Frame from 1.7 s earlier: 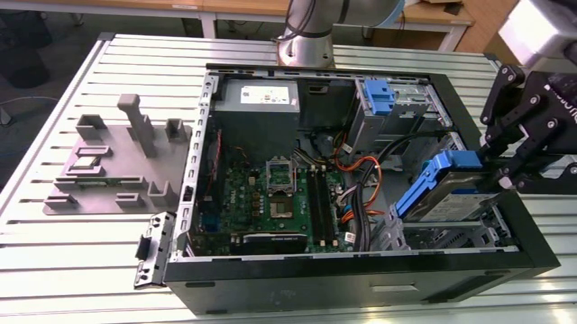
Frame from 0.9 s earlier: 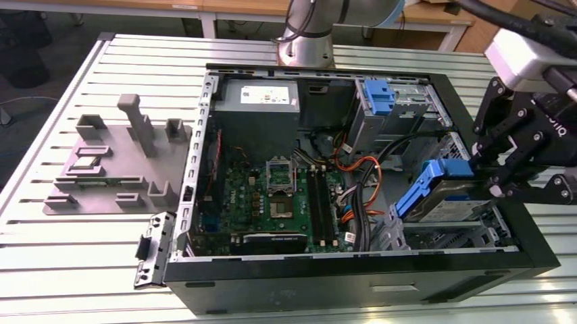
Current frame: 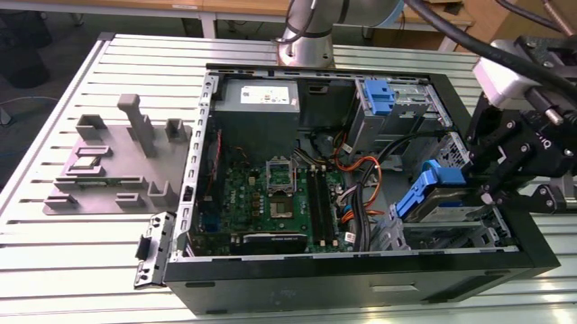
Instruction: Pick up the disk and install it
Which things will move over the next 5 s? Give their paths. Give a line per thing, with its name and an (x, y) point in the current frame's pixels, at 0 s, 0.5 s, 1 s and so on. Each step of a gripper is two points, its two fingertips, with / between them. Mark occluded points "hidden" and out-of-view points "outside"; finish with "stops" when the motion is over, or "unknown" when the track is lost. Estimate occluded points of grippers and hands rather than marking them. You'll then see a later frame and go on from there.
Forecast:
hard disk in blue caddy: (439, 202) (437, 204) (434, 211) (430, 223) stops
gripper: (459, 181)/(467, 201) (456, 184)/(464, 204) (456, 184)/(464, 204) (456, 182)/(465, 207) (454, 182)/(464, 207) (451, 184)/(460, 209) (444, 183)/(453, 207) stops

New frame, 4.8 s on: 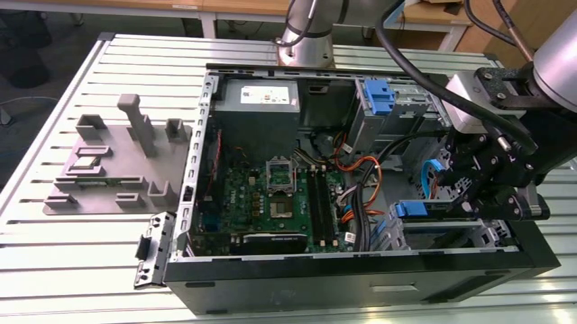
gripper: (443, 184)/(452, 208) (443, 184)/(452, 208) (443, 184)/(452, 208) (446, 181)/(456, 205) (448, 178)/(458, 202) (448, 177)/(458, 201) (448, 175)/(457, 199) (446, 172)/(456, 196) (445, 170)/(454, 194) stops

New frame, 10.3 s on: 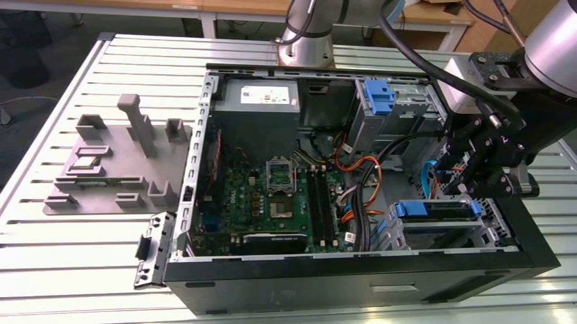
gripper: (441, 168)/(449, 191) (441, 168)/(449, 191) (441, 168)/(449, 191) (441, 171)/(448, 188) (441, 172)/(448, 188) (444, 178)/(445, 182) (443, 178)/(445, 182) (444, 180)/(445, 184) (444, 182)/(446, 186) (445, 185)/(447, 189) (446, 188)/(447, 192)

